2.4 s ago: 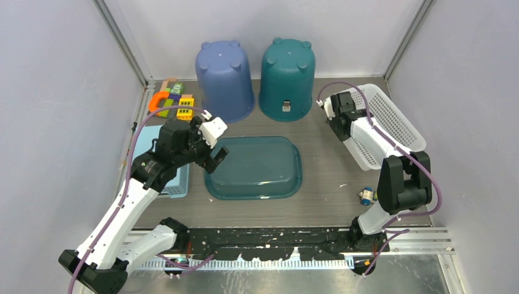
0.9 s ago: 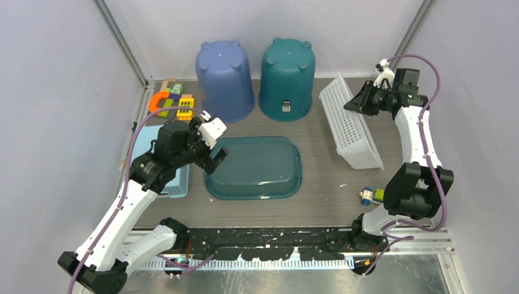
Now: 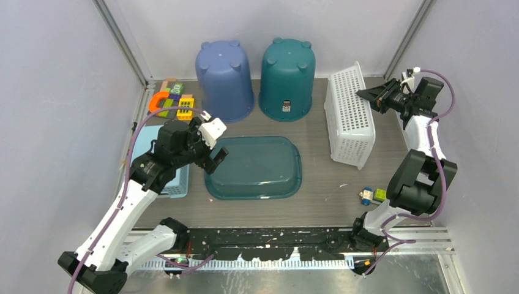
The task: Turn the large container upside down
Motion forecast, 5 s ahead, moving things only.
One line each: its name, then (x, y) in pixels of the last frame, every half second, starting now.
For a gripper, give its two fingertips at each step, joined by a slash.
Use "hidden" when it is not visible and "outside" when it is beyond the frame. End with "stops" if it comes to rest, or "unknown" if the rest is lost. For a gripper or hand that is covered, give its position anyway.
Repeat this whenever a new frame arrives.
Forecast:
white perforated basket: (349, 116) (346, 115) (352, 117) (354, 120) (354, 121) (353, 122) (353, 123) (353, 123) (348, 122) (342, 120) (331, 129)
robot's right gripper: (357, 94)/(357, 96) (360, 92)/(360, 94) (370, 98)/(370, 100) (373, 102)/(373, 104) (373, 104)/(374, 106) (373, 106)/(373, 108) (373, 108)/(373, 110) (373, 108)/(374, 110) (372, 108)/(373, 111) (366, 98)/(367, 102) (365, 95)/(367, 99)

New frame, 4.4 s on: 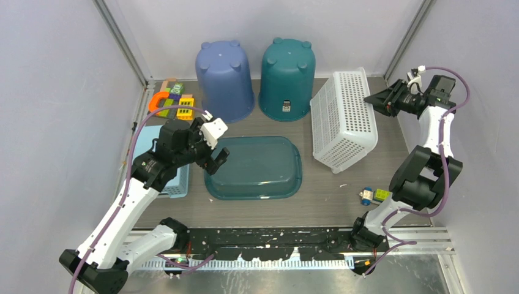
white perforated basket: (344, 119) (332, 128) (332, 138) (333, 140) (333, 140) (333, 140) (333, 140) (334, 141) (335, 143) (337, 144) (338, 146)
robot's left gripper: (210, 139)/(226, 158) (211, 139)/(227, 159) (233, 134)/(247, 154) (251, 137)/(263, 158) (253, 138)/(265, 159) (251, 136)/(265, 156) (250, 136)/(264, 155) (251, 136)/(265, 155) (252, 137)/(265, 155) (252, 137)/(265, 155) (265, 141)/(272, 167)
robot's right gripper: (365, 100)/(367, 103) (365, 95)/(367, 99) (344, 106)/(349, 108) (318, 143)/(332, 130) (318, 176)/(323, 152) (319, 185)/(322, 165) (320, 185)/(322, 170) (322, 183)/(322, 176) (323, 181)/(323, 176) (325, 180)/(325, 175) (326, 173)/(326, 168)

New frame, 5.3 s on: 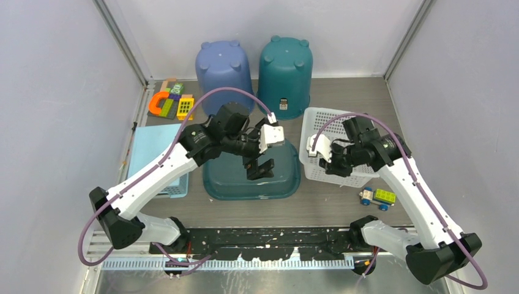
white perforated basket: (339, 147) (342, 155) (344, 162) (346, 167) (346, 171) (346, 172) (347, 171) (347, 170) (346, 167) stops
robot's left gripper: (272, 148)/(274, 175) (281, 151)/(282, 178) (296, 154)/(296, 178) (300, 161)/(300, 181) (300, 158)/(301, 179) (304, 163)/(304, 176) (307, 162)/(306, 170) (311, 160)/(311, 167) (312, 159)/(313, 166) (312, 158)/(312, 165) (309, 149)/(310, 167)
robot's right gripper: (326, 171)/(327, 167) (328, 170)/(329, 165) (331, 171)/(332, 166) (331, 172)/(331, 168) (330, 175)/(331, 170) (330, 176)/(330, 172) (332, 171)/(332, 167) (337, 174)/(339, 160) (346, 164)/(348, 157) (347, 160)/(348, 159) (348, 159)/(348, 158)

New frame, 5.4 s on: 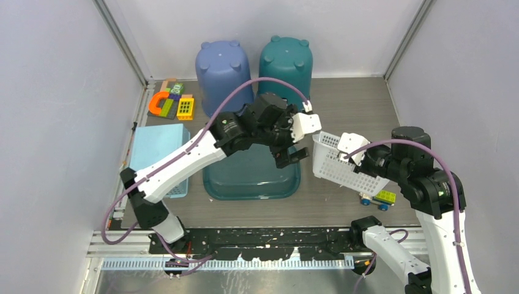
white perforated basket: (349, 165) (349, 149) (350, 135) (357, 124) (357, 116) (349, 111) (353, 124) (359, 129) (370, 129) (380, 127) (379, 123)
robot's left gripper: (292, 132)/(299, 160) (250, 123)/(263, 145) (240, 127)/(253, 148) (233, 133)/(246, 154) (230, 137)/(244, 157) stops
robot's right gripper: (351, 153)/(351, 152) (348, 137)/(348, 137) (355, 117)/(355, 117) (372, 99)/(373, 99) (387, 87)/(388, 88) (391, 88)/(392, 88) (399, 110)/(400, 110) (408, 125)/(408, 125) (417, 134)/(417, 134) (426, 137)/(426, 137) (419, 135)/(419, 135)

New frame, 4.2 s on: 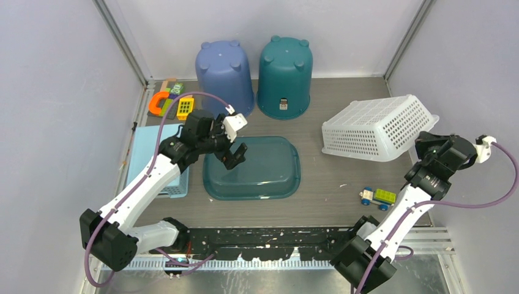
white perforated basket: (378, 128) (383, 126) (375, 120) (367, 116) (359, 121) (355, 128) (354, 128) (354, 128) (353, 132) (348, 137) (346, 138)
robot's right gripper: (424, 134)/(424, 135) (425, 137)/(425, 138) (415, 133)/(415, 134) (405, 133)/(406, 135) (400, 135)/(402, 138) (396, 136)/(399, 139) (380, 113)/(394, 119) (374, 106)/(392, 108) (378, 119)/(392, 124) (372, 138)/(384, 143) (374, 130)/(390, 136)

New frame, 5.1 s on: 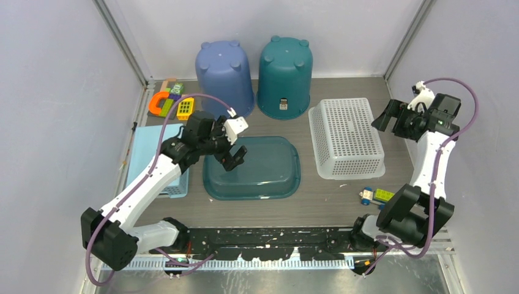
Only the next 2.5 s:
robot's left gripper: (231, 140)/(244, 160) (227, 133)/(240, 155) (220, 134)/(233, 158) (208, 130)/(224, 155) (204, 131)/(221, 156) (197, 144)/(212, 172)
robot's right gripper: (372, 124)/(393, 130) (347, 123)/(367, 119) (338, 137)/(355, 122) (332, 156)/(347, 136) (307, 160)/(318, 142) (326, 201)/(329, 167)

